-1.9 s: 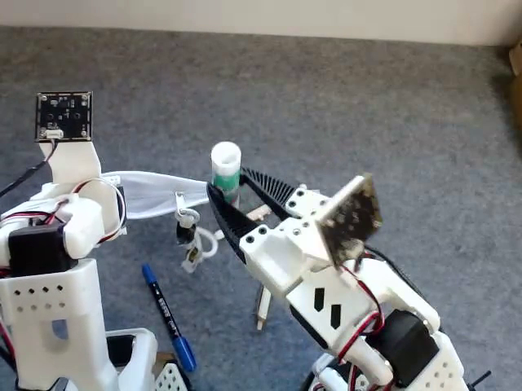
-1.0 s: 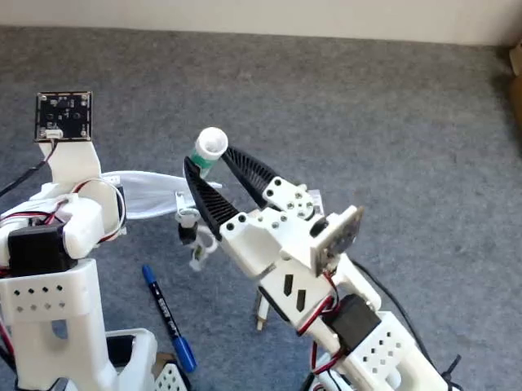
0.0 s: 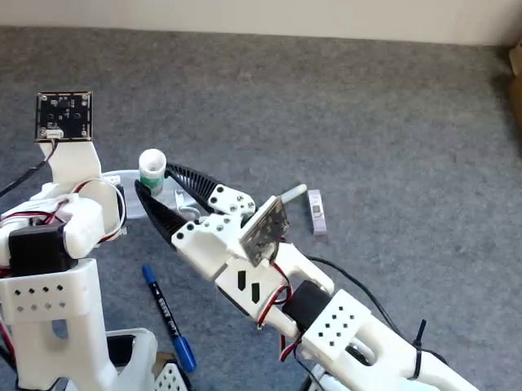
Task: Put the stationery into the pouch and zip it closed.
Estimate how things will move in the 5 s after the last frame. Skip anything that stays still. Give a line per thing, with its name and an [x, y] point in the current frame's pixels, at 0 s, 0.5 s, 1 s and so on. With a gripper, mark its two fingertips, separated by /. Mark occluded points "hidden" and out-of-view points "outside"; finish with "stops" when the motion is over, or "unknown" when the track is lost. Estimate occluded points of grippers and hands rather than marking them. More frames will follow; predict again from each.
white mesh zipper pouch: [152, 195] [152, 196] [149, 195] [143, 191] [127, 185] [82, 186] [53, 192] [32, 195] [29, 196] [29, 196] [39, 192]
white and green glue stick: [152, 174] [147, 192] [139, 202] [131, 200] [122, 197] hidden hidden hidden hidden hidden hidden
blue marker: [169, 318] [169, 318] [169, 318] [169, 318] [169, 318] [169, 318] [169, 318] [169, 318] [171, 316] [184, 311] [209, 309]
left gripper: [99, 199]/[109, 194] [99, 199]/[109, 194] [97, 199]/[107, 194] [90, 198]/[100, 193] [74, 199]/[84, 192] [34, 210]/[43, 202] [8, 223]/[16, 214] outside outside outside outside
right gripper: [136, 182]/[166, 165] [135, 205]/[159, 178] [138, 222]/[161, 185] [155, 237]/[183, 196] [181, 267]/[205, 233] [181, 293]/[205, 266] [169, 302]/[192, 279] [157, 303]/[180, 284] [154, 299]/[172, 287] [168, 293]/[177, 286] [190, 282]/[200, 276]

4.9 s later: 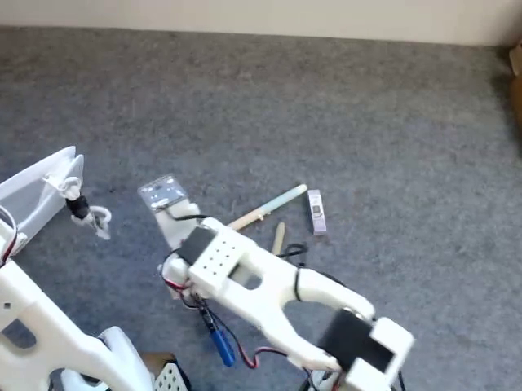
white mesh zipper pouch: [28, 195] [82, 181] [128, 173] [148, 178] [153, 187] stops
white and green glue stick: hidden hidden [104, 181] [126, 187] [129, 197] stops
blue marker: [205, 314] [225, 291] [244, 267] [238, 240] [225, 235] [200, 218] [175, 201] [150, 184] [156, 175] [161, 153] [161, 167]
left gripper: outside outside [77, 188]/[86, 182] [95, 189]/[104, 183] stops
right gripper: [186, 288]/[196, 282] [204, 258]/[217, 252] [222, 232]/[237, 225] [223, 212]/[241, 204] [221, 220]/[248, 206] [194, 205]/[219, 192] [167, 190]/[190, 177] [139, 175]/[161, 163] [147, 165]/[169, 154] [154, 142]/[176, 132] [154, 158]/[171, 148]

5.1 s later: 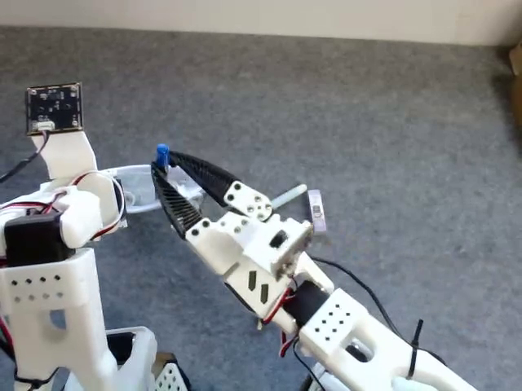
white mesh zipper pouch: [153, 187] [153, 187] [153, 187] [147, 186] [137, 185] [131, 184] stops
white and green glue stick: [129, 197] [129, 197] [129, 197] [123, 198] [114, 198] [108, 199] stops
blue marker: [161, 173] [144, 200] [143, 200] [137, 199] [127, 199] [122, 199] stops
left gripper: [98, 191]/[108, 186] [98, 191]/[108, 186] [98, 191]/[108, 186] [93, 193]/[102, 187] [84, 195]/[93, 189] [78, 196]/[88, 191] stops
right gripper: [153, 164]/[170, 154] [143, 180]/[169, 149] [155, 195]/[180, 164] [182, 200]/[208, 176] [220, 198]/[248, 186] [257, 207]/[285, 207] [263, 222]/[290, 225] [264, 229]/[290, 233] [261, 230]/[282, 234] [269, 230]/[288, 233] [274, 231]/[291, 233]

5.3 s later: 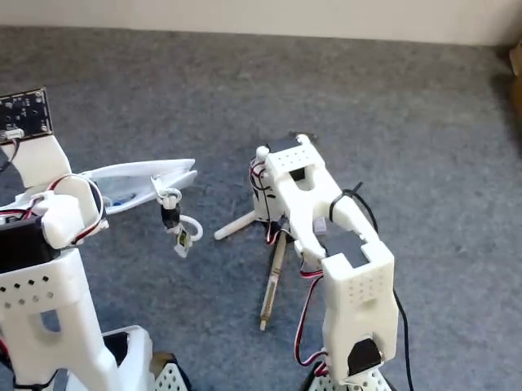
beige pen: [274, 275] [278, 264] [280, 258] [271, 235] [259, 206] [237, 173] [215, 140] [177, 146] [142, 182] [129, 198] [127, 199]
right gripper: [276, 231]/[290, 232] [275, 221]/[288, 223] [274, 216]/[287, 217] [269, 195]/[284, 196] [263, 171]/[280, 171] [249, 146]/[266, 142] [234, 121]/[253, 113] [187, 123]/[207, 115] [139, 174]/[153, 162] [132, 198]/[150, 168] [185, 197]/[207, 172]

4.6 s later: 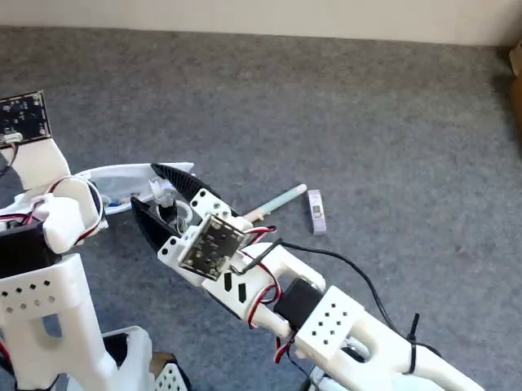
lavender eraser: [316, 212] hidden hidden hidden hidden [317, 212] hidden [305, 201] [289, 199] [254, 204] [201, 226]
right gripper: [132, 198]/[152, 165] [198, 196]/[220, 173] [263, 195]/[289, 182] [304, 197]/[330, 191] [306, 204]/[329, 199] [309, 210]/[327, 208] [305, 207]/[323, 203] [294, 201]/[315, 195] [277, 198]/[299, 190] [241, 206]/[264, 192] [182, 229]/[205, 207]

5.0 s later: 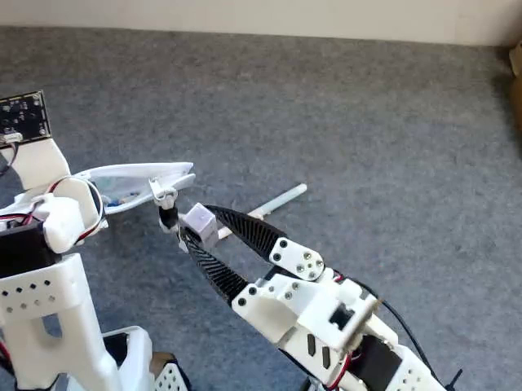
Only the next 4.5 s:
lavender eraser: [201, 226] [165, 207] [135, 191] [127, 180] [129, 175] [139, 184] [145, 187] hidden hidden hidden
right gripper: [182, 229]/[205, 207] [148, 209]/[169, 187] [118, 192]/[137, 169] [108, 180]/[127, 161] [108, 172]/[128, 154] [109, 175]/[128, 152] [114, 174]/[133, 149] [138, 181]/[158, 155] [193, 174]/[215, 158] [250, 162]/[276, 162]

